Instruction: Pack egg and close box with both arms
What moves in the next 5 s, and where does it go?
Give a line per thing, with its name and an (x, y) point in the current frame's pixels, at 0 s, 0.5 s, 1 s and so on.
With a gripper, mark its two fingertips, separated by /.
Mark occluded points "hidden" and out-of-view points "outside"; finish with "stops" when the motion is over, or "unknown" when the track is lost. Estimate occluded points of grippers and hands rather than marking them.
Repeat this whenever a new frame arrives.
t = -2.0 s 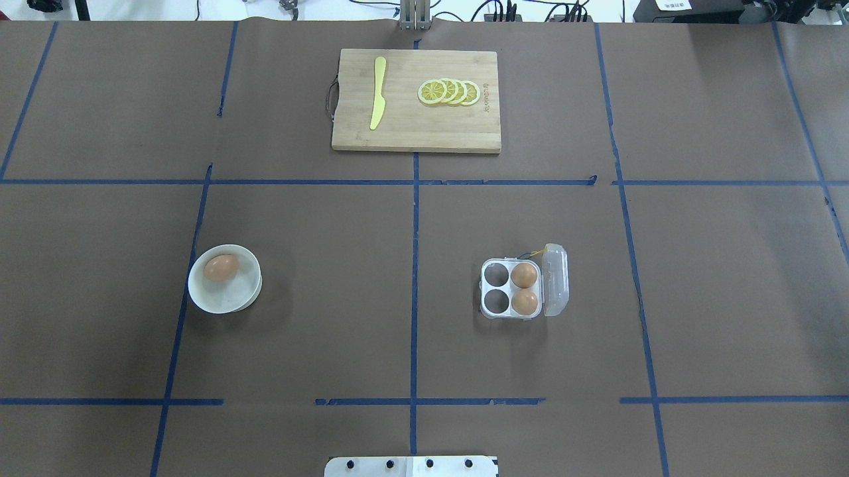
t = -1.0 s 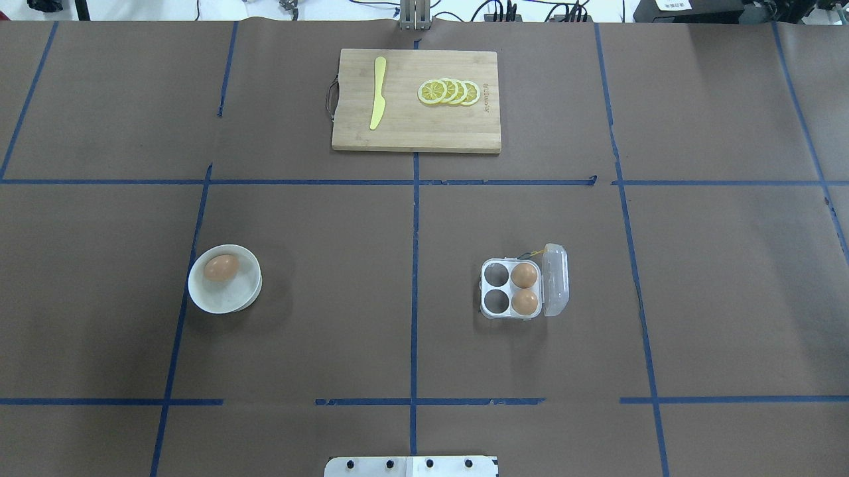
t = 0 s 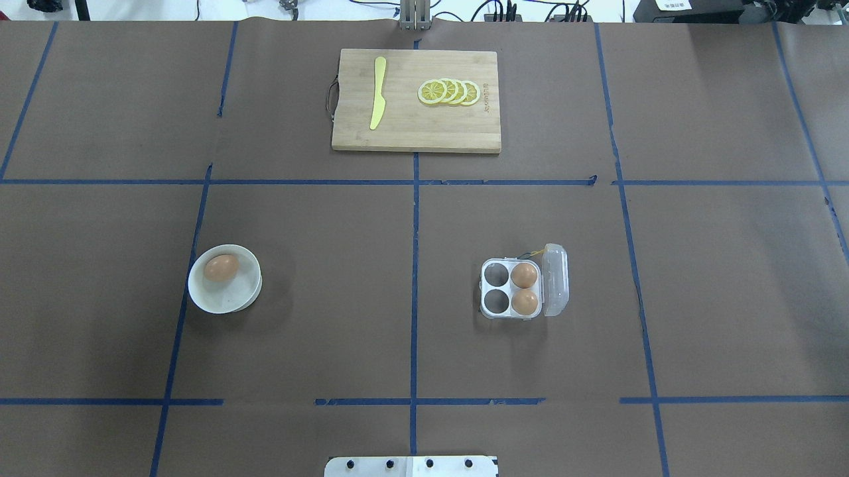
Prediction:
robot's left gripper: outside outside outside outside (24, 178)/(58, 206) (134, 217)/(168, 251) (183, 243)/(212, 277) (205, 244)/(234, 276) (206, 250)/(234, 282) (211, 259)/(238, 291) (212, 262)/(237, 291)

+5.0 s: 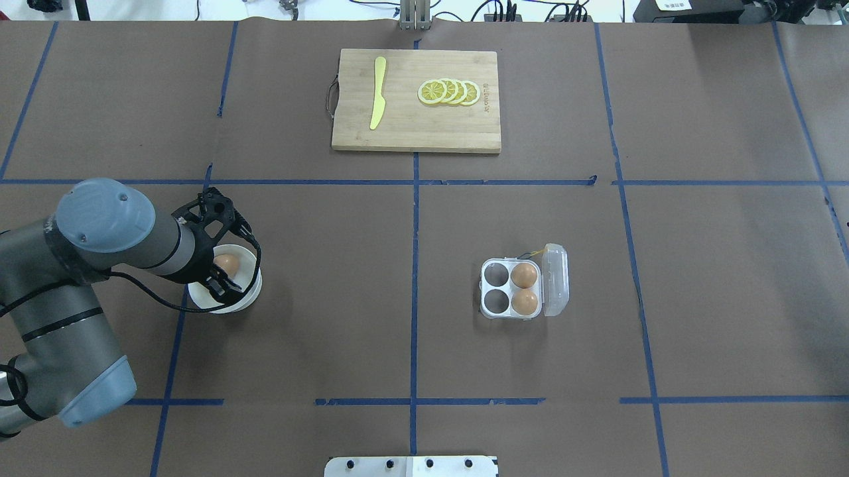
brown egg: (224, 266) (225, 266) (227, 266) (228, 266) (229, 266) (232, 266) (232, 264) (246, 254) (309, 247) (409, 269) (454, 270)
robot's left gripper: (212, 262)/(237, 291) (213, 263)/(237, 292) (215, 262)/(239, 291) (216, 263)/(239, 290) (217, 265)/(238, 289) (220, 268)/(235, 286) (220, 265)/(236, 283) (228, 257)/(245, 275) (298, 254)/(320, 267) (397, 273)/(422, 277) (464, 276)/(490, 277)
robot's right gripper: outside outside outside outside outside outside outside outside (848, 235)/outside (822, 236)/outside (805, 243)/(839, 235)

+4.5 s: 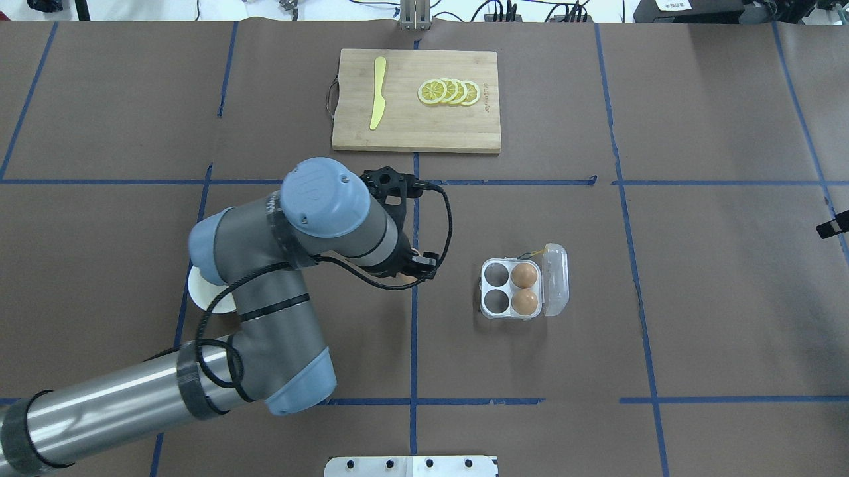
brown egg: (409, 269) (454, 270) (495, 272) stops
robot's left gripper: (397, 273)/(422, 277) (464, 276)/(490, 277) (483, 274)/(510, 274) (487, 281)/(514, 282) (485, 280)/(516, 281) (477, 279)/(526, 280) (429, 264)/(476, 264) (309, 194)/(354, 204) (194, 115)/(237, 135) (120, 94)/(162, 120) outside/(11, 135)
robot's right gripper: (822, 236)/outside (805, 243)/(839, 235) (804, 245)/(838, 237) (805, 246)/(839, 238) (805, 247)/(839, 239) (804, 247)/(838, 239) (756, 240)/(794, 237) (628, 241)/(670, 245) (476, 274)/(524, 283) (460, 239)/(514, 253) (593, 184)/(645, 198)

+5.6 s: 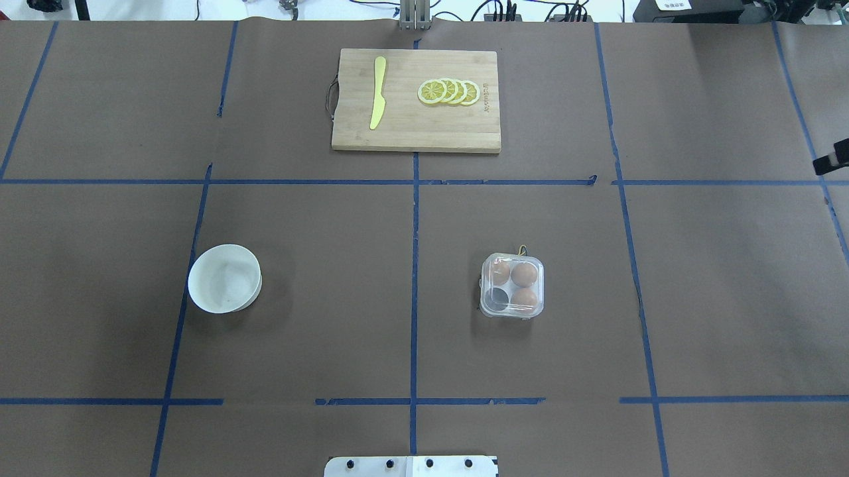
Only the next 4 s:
robot's right gripper: (818, 171)/outside outside outside outside outside outside stops

